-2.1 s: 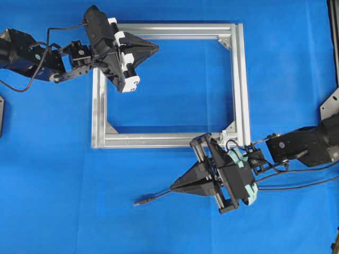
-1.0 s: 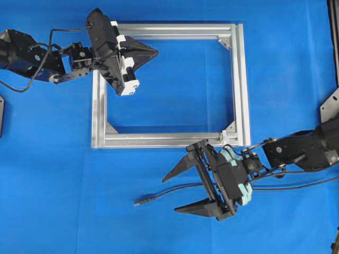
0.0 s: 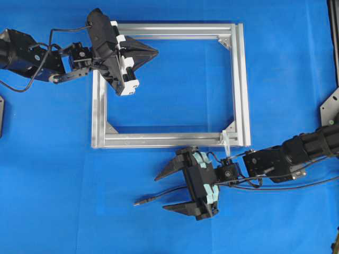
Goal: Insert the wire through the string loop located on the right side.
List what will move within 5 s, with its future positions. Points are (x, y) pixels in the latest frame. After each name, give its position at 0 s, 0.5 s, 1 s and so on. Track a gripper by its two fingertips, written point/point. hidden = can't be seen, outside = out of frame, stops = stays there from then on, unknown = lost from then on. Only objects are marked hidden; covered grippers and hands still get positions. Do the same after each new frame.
black wire with plug: (236, 188) (236, 188) (236, 189) (235, 189) (235, 189) (235, 189) (235, 189) (244, 185) (266, 173) (284, 163) (288, 154)
robot's right gripper: (163, 212)/(155, 178) (161, 199)/(159, 191) (161, 196)/(161, 195) (161, 196)/(161, 195) (161, 196)/(161, 195) (161, 196)/(161, 195) (161, 196)/(161, 195) (168, 194)/(168, 193) (222, 189)/(221, 188) (266, 168)/(266, 167) (266, 155)/(266, 154)

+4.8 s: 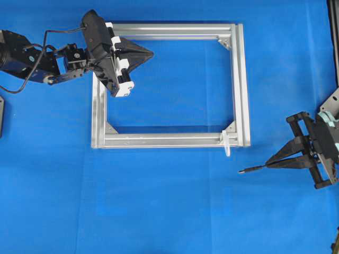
black wire with plug: (289, 159) (286, 144) (285, 141) (285, 141) (285, 141) (285, 141) (282, 142) (273, 144) (268, 145) stops
robot's left gripper: (151, 53)/(152, 56) (151, 53)/(152, 56) (151, 54)/(152, 56) (151, 54)/(152, 57) (151, 54)/(152, 57) (151, 54)/(152, 57) (151, 54)/(152, 57) (151, 54)/(152, 56) (151, 55)/(151, 57) (155, 101)/(155, 104) (147, 159)/(147, 162)
robot's right gripper: (270, 166)/(270, 165) (263, 142)/(262, 142) (262, 142)/(262, 141) (262, 142)/(262, 141) (262, 142)/(262, 141) (262, 142)/(262, 141) (259, 143)/(259, 142) (236, 144)/(236, 143) (226, 146)/(226, 145) stops

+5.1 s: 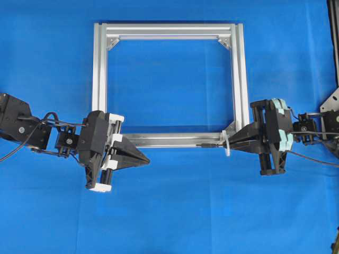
robot's left gripper: (147, 161)/(146, 164) (152, 159)/(151, 162) (196, 156)/(196, 160) (216, 151)/(216, 154) (216, 134)/(215, 171) (210, 129)/(210, 163) (210, 131)/(210, 164) (210, 131)/(210, 164) (210, 148)/(210, 153) stops
robot's right gripper: (226, 146)/(226, 145) (226, 146)/(226, 145) (226, 146)/(226, 145) (226, 146)/(226, 145) (226, 146)/(226, 145) (225, 146)/(225, 145) (226, 146)/(225, 145) (225, 146)/(225, 145) (226, 146)/(225, 146) (226, 147)/(226, 146) (228, 161)/(226, 131)

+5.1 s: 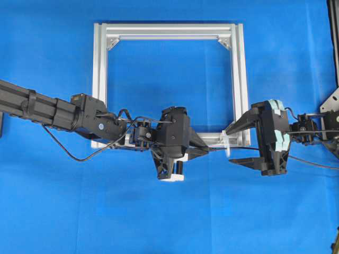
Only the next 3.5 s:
black wire with plug: (265, 151) (244, 156) (217, 150) (206, 148) (206, 146) (208, 142) stops
robot's left gripper: (208, 149)/(208, 154) (172, 148)/(172, 153) (106, 139)/(105, 144) (79, 135)/(78, 141) (79, 132)/(77, 145) (82, 122)/(76, 152) (90, 114)/(84, 147) (90, 110)/(85, 143)
robot's right gripper: (229, 163)/(227, 129) (231, 163)/(229, 129) (232, 163)/(229, 129) (232, 163)/(229, 129) (231, 163)/(229, 129) (233, 163)/(230, 128) (242, 160)/(237, 121) (244, 157)/(239, 119)

